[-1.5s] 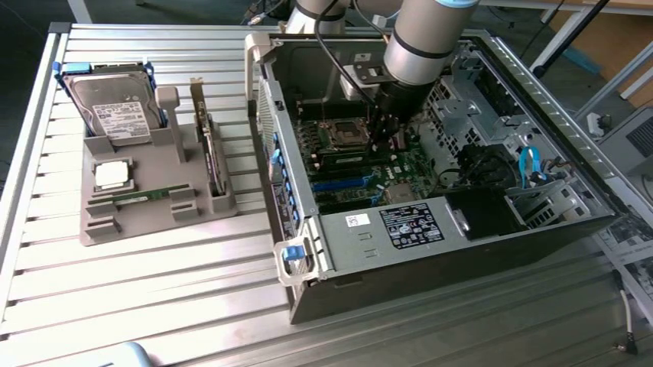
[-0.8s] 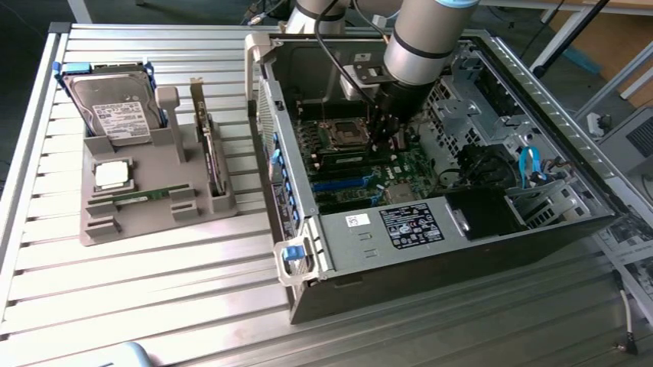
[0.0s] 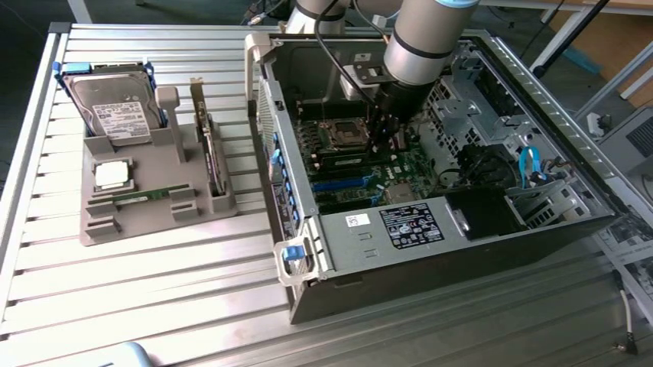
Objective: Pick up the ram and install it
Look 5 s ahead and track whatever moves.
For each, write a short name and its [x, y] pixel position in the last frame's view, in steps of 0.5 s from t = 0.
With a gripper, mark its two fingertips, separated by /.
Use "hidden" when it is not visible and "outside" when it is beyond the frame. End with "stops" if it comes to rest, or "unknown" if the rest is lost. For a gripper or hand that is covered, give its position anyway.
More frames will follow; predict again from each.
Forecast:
gripper: [372, 152]/[373, 156] [372, 152]/[373, 156] [372, 150]/[374, 155] [373, 148]/[375, 153] [374, 146]/[376, 150] [375, 143]/[377, 148] [377, 140]/[378, 144] [379, 135]/[380, 140] [381, 129]/[383, 133] [384, 124]/[385, 128] [386, 119]/[388, 123]

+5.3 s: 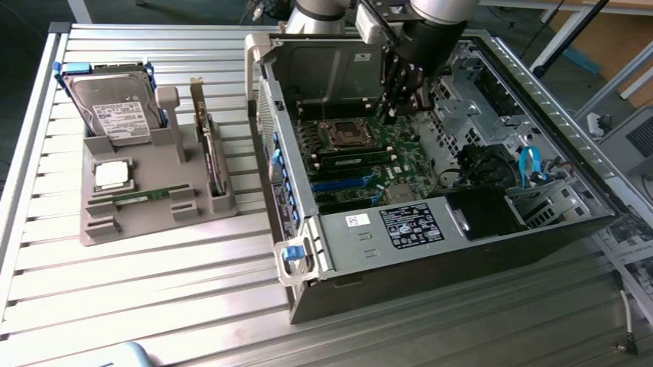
gripper: [387, 115]/[389, 120] [389, 112]/[391, 116] [390, 109]/[392, 113] [390, 109]/[392, 113] [390, 109]/[392, 113] [390, 109]/[392, 113] [391, 111]/[391, 111] [391, 111]/[391, 111] [391, 111]/[391, 111] [395, 110]/[395, 111] [401, 110]/[401, 110]

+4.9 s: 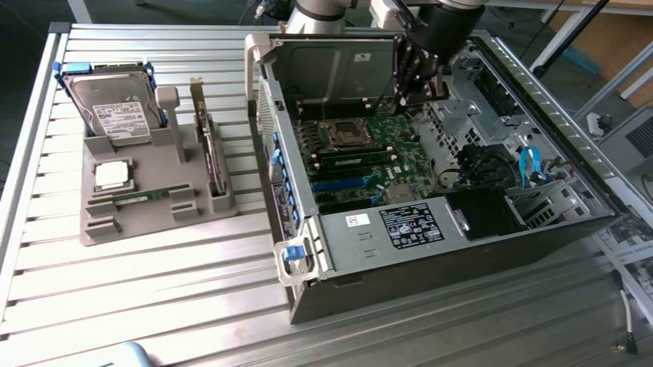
gripper: [400, 110]/[400, 110] [405, 110]/[405, 110] [410, 109]/[410, 110] [416, 109]/[416, 109] [417, 109]/[417, 109] [417, 110]/[417, 110] [415, 112]/[415, 113] [414, 116]/[414, 116] stops

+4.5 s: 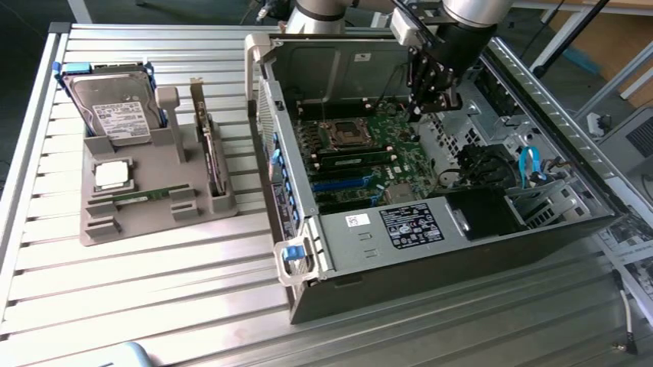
gripper: [412, 118]/[412, 118] [412, 119]/[412, 119] [411, 120]/[412, 120] [410, 123]/[410, 123] [408, 126]/[408, 126] [407, 129]/[407, 129] [405, 133]/[405, 133] [402, 138]/[402, 138] [401, 141]/[401, 141] [399, 145]/[399, 145] [398, 147]/[398, 147]

